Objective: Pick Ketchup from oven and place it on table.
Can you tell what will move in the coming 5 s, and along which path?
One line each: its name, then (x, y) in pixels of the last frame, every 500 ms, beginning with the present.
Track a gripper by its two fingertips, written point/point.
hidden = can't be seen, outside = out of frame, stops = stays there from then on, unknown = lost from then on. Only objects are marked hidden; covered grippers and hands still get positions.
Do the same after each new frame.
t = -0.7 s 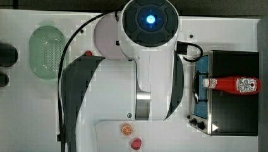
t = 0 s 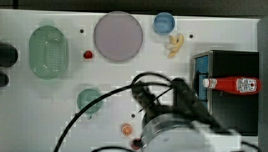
red ketchup bottle: (232, 85) (232, 85) (232, 85) (232, 85) (233, 85) (235, 87) (236, 87) (230, 80) (204, 67) (156, 65) hidden
gripper: (166, 118)/(145, 90) (202, 113)/(193, 86) (230, 113)/(226, 88) (254, 101)/(253, 77) (244, 99)/(244, 78) (246, 102)/(247, 81) (247, 98)/(248, 83) (248, 93)/(247, 77) (224, 73)/(218, 55) (165, 64)/(153, 48) (128, 78)/(118, 66)

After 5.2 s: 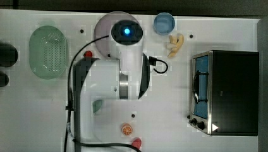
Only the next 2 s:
gripper: (130, 81)/(121, 69) (144, 90)/(137, 79) (146, 99)/(138, 85) (144, 86)/(134, 70) (145, 67)/(129, 41)

